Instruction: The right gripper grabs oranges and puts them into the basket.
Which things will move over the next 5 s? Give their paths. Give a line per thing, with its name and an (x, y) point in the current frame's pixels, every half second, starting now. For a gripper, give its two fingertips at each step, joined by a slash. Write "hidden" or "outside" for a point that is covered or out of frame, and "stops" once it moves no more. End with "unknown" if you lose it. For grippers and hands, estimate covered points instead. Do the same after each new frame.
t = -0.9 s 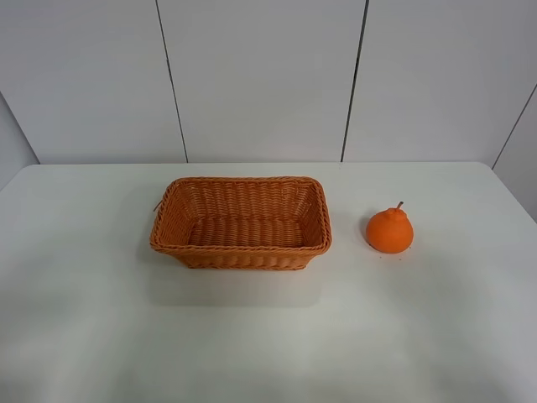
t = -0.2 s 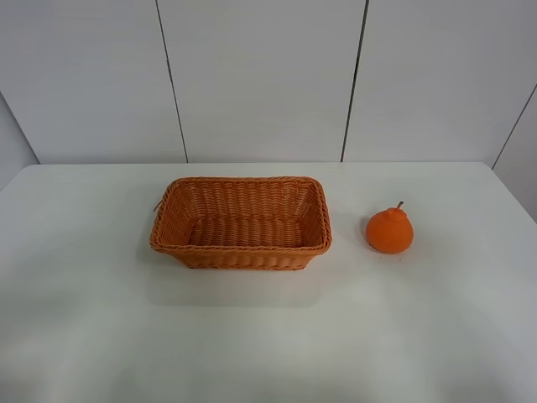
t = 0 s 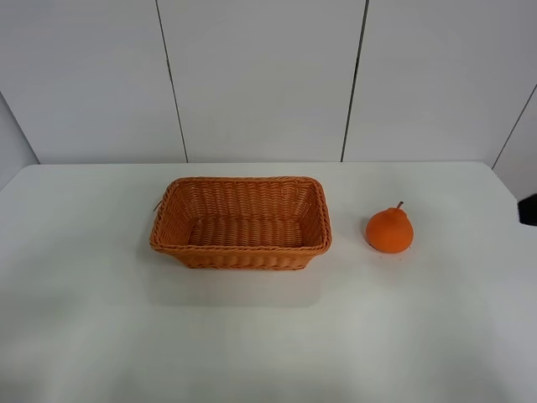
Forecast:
orange with a stem: (389, 231) (389, 231) (389, 231) (389, 231) (388, 232) (392, 207) (396, 154) (364, 144) (307, 180) (249, 215) (243, 221)
black right gripper: outside (425, 198)/(486, 196) (382, 196)/(435, 191) (375, 223)/(424, 217) (377, 236)/(413, 228) (388, 211)/(412, 202) (392, 158)/(415, 148) (357, 149)/(385, 136) (295, 184)/(329, 168) (232, 219)/(272, 199) (226, 165)/(274, 146)

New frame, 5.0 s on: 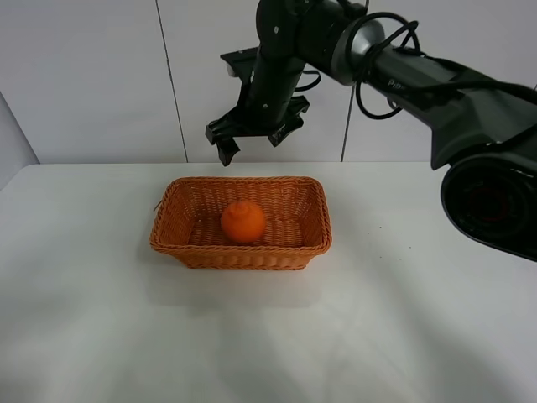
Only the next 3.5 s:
black right gripper: (226, 165)/(274, 146) (308, 135)/(357, 125) (392, 124)/(442, 121) (406, 132)/(460, 129) (434, 164)/(497, 161) outside outside outside

